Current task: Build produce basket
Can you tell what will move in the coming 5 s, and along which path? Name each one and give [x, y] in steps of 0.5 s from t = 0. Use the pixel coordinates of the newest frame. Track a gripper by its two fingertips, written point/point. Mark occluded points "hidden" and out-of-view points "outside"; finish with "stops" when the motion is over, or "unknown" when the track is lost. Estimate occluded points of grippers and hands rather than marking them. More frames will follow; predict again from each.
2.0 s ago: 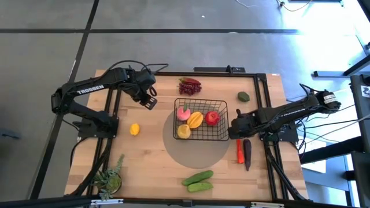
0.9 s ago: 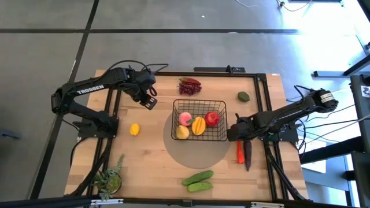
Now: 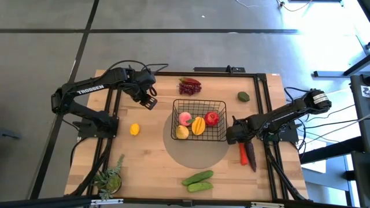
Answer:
orange carrot: [242, 152] [246, 151] [247, 141] [234, 123] [225, 116] [225, 118] [220, 115] [208, 111] [197, 110] [194, 112] [193, 112]
robot's right gripper: [239, 141]/[240, 141] [243, 140]/[243, 140] [242, 129]/[242, 129] [225, 110]/[225, 109] [213, 105]/[213, 105] [213, 112]/[214, 112] [211, 111]/[211, 111] [194, 104]/[194, 104] [186, 107]/[186, 107] [184, 109]/[184, 109] [183, 110]/[183, 109]

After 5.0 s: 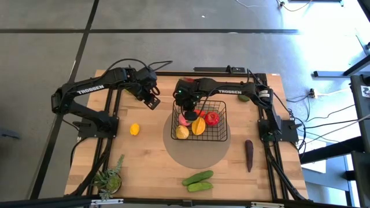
robot's left gripper: [152, 100]/[154, 101] [152, 99]/[154, 101] [155, 99]/[156, 101] [162, 101]/[163, 104] [164, 100]/[165, 103] stops
robot's right gripper: [183, 110]/[183, 109] [186, 111]/[186, 108] [196, 111]/[196, 108] [213, 117]/[215, 115] [245, 143]/[249, 142] [257, 152]/[258, 152] [251, 158]/[255, 156] [247, 164]/[252, 163] [248, 162]/[254, 161] [247, 161]/[252, 160] [246, 159]/[248, 159]

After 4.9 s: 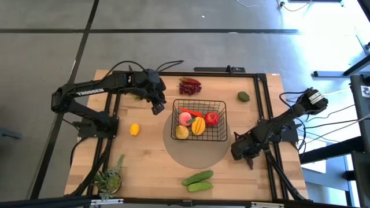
purple eggplant: [247, 154] [244, 155] [244, 142] [226, 116] [204, 105] [195, 109] stops
robot's left gripper: [165, 99]/[166, 102] [165, 99]/[166, 102] [165, 99]/[166, 102] [166, 104]/[167, 107] [167, 106]/[167, 109] [167, 107]/[167, 109] [167, 106]/[167, 109] [165, 107]/[165, 110] [156, 100]/[157, 103] [153, 96]/[155, 99] [150, 88]/[152, 89]
robot's right gripper: [246, 159]/[249, 159] [243, 161]/[245, 160] [247, 149]/[250, 148] [229, 119]/[231, 118] [197, 106]/[197, 103] [192, 112]/[192, 110] [193, 115]/[192, 111] [193, 116]/[193, 109] [196, 110]/[196, 102] [208, 112]/[207, 104] [214, 112]/[213, 104]

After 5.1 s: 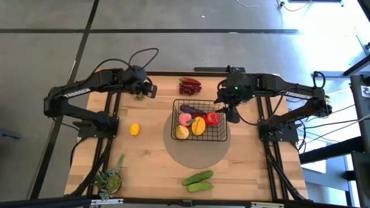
robot's left gripper: [149, 86]/[152, 87] [144, 83]/[146, 83] [136, 88]/[139, 88] [134, 90]/[137, 91] [133, 88]/[135, 89] [134, 91]/[137, 92] [134, 89]/[137, 90] [134, 88]/[136, 90] [134, 92]/[137, 93] [136, 93]/[136, 93] [139, 90]/[139, 90]

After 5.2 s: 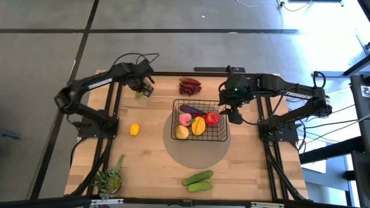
green grapes: [141, 88] [161, 90] [182, 94] [200, 109] [209, 124] [211, 128] [211, 128] [211, 128] [212, 130] [213, 133] [214, 133]
robot's left gripper: [141, 88]/[141, 88] [152, 88]/[152, 88] [176, 91]/[176, 91] [197, 106]/[197, 106] [208, 121]/[208, 121] [208, 124]/[208, 124] [208, 122]/[208, 122] [209, 123]/[209, 123] [209, 125]/[209, 125] [212, 127]/[212, 127] [213, 128]/[213, 128]
robot's right gripper: [219, 114]/[219, 106] [221, 109]/[221, 101] [229, 103]/[230, 95] [230, 103]/[231, 95] [231, 104]/[231, 95] [231, 104]/[231, 95] [231, 104]/[231, 95] [232, 111]/[230, 103] [232, 115]/[230, 106] stops

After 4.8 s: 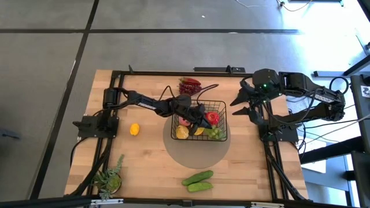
robot's left gripper: [212, 127]/[212, 127] [212, 128]/[212, 128] [213, 127]/[213, 127] [212, 126]/[212, 128] [216, 118]/[216, 120] [212, 98]/[212, 100] [190, 79]/[191, 81] [174, 71]/[175, 74] [176, 78]/[176, 80] [180, 82]/[179, 84] [179, 83]/[179, 86]
robot's right gripper: [232, 115]/[230, 106] [232, 114]/[230, 106] [232, 114]/[230, 106] [232, 114]/[230, 106] [232, 114]/[230, 106] [233, 114]/[230, 106] [232, 113]/[230, 104] [232, 112]/[230, 104] [228, 101]/[229, 93] [228, 98]/[230, 90] [227, 97]/[229, 89]

